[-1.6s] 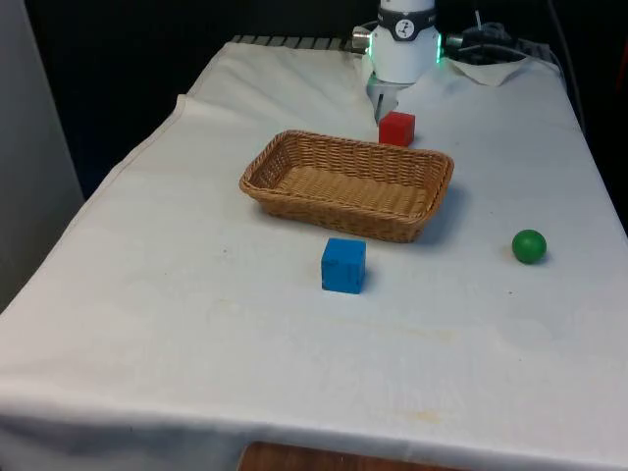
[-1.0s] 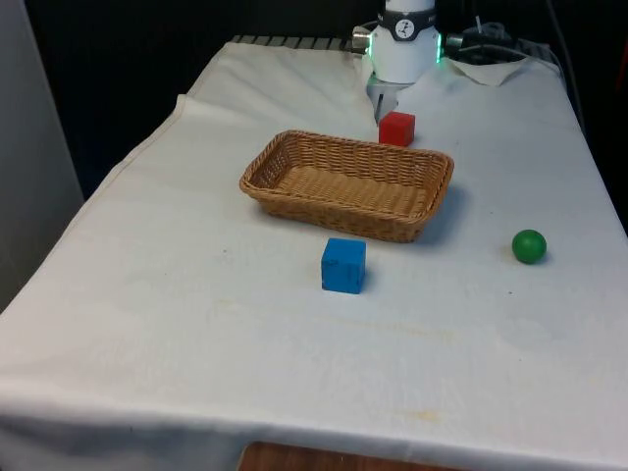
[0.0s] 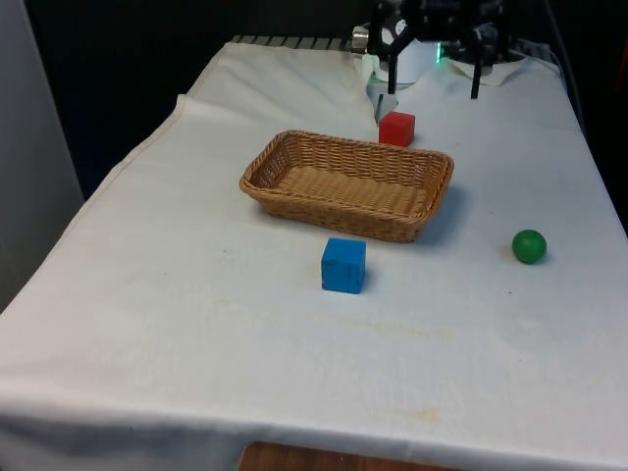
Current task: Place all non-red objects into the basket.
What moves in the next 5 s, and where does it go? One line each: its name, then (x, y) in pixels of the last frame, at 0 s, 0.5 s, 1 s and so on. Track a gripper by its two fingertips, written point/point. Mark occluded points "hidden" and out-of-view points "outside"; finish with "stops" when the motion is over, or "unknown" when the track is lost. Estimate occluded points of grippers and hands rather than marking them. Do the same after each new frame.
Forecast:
blue cube: (343, 265) (343, 265) (343, 265) (343, 265) (343, 265) (343, 265) (343, 265) (339, 264) (333, 252) (322, 213) (310, 175)
black two-finger gripper: (391, 93)/(474, 98) (371, 134)/(451, 138) (350, 175)/(429, 179) (332, 208)/(409, 212) (312, 238)/(388, 241) (303, 258)/(377, 260) (306, 271)/(373, 274) (316, 275)/(360, 277) (311, 262)/(355, 265) (299, 224)/(345, 226) (287, 185)/(334, 186)

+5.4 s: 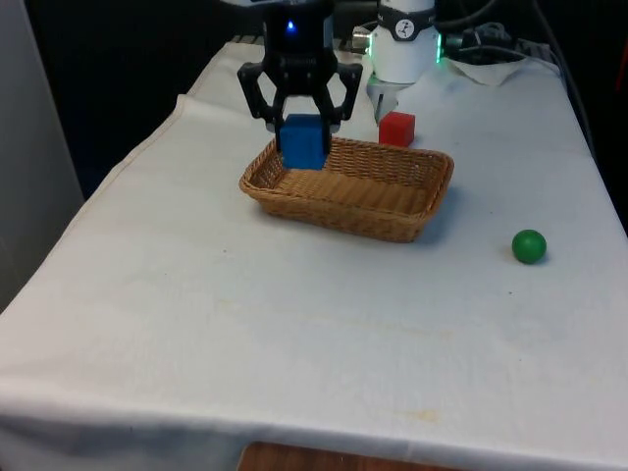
blue cube: (303, 141) (308, 126) (315, 116) (321, 118) (323, 124) (324, 143) (328, 169) (328, 176) stops
black two-finger gripper: (280, 151)/(328, 153) (285, 136)/(331, 137) (293, 127)/(337, 127) (299, 128)/(341, 129) (303, 132)/(343, 134) (304, 151)/(342, 154) (308, 176)/(345, 180) (317, 168)/(361, 173) (327, 153)/(381, 157) (337, 137)/(400, 141) (369, 129)/(438, 130)

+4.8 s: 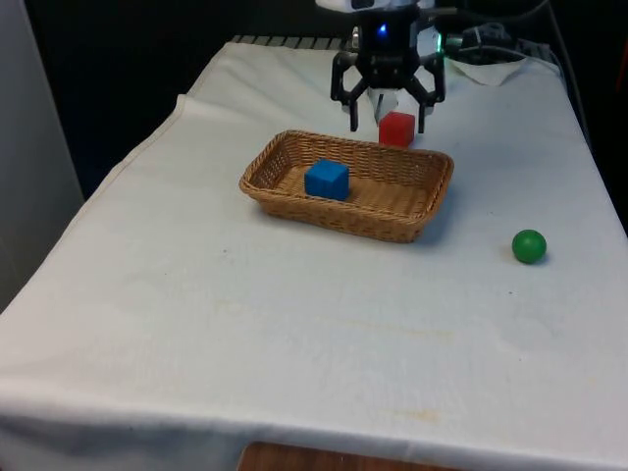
green ball: (529, 246) (529, 246) (529, 246) (529, 246) (529, 246) (529, 246) (529, 246) (529, 246) (534, 246) (536, 243) (529, 216)
black two-finger gripper: (353, 131)/(421, 132) (394, 127)/(464, 126) (425, 133)/(498, 132) (467, 150)/(544, 147) (506, 173)/(584, 168) (522, 203)/(599, 199) (515, 231)/(591, 229) (506, 245)/(581, 244) (512, 255)/(566, 255) (517, 254)/(557, 254) (509, 228)/(551, 228)

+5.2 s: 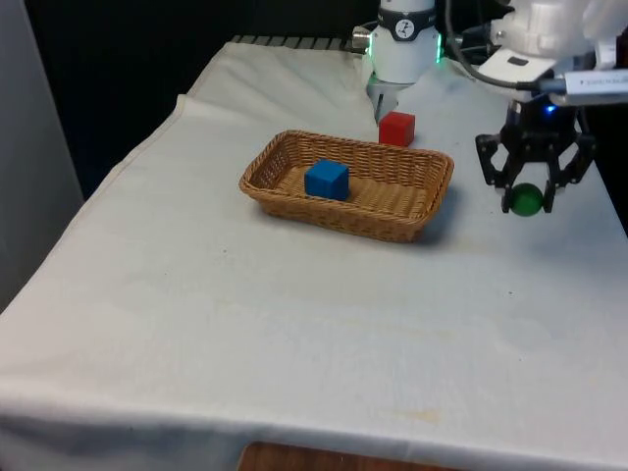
green ball: (526, 199) (503, 168) (471, 150) (442, 142) (420, 150) (400, 163) (386, 175) (381, 186) (369, 188) stops
black two-finger gripper: (505, 212)/(548, 212) (483, 180)/(524, 179) (451, 162)/(491, 161) (422, 153)/(461, 152) (400, 161)/(438, 161) (381, 172)/(417, 174) (367, 182)/(405, 184) (363, 186)/(405, 189) (355, 179)/(414, 183) (356, 156)/(424, 159) (360, 127)/(431, 128)

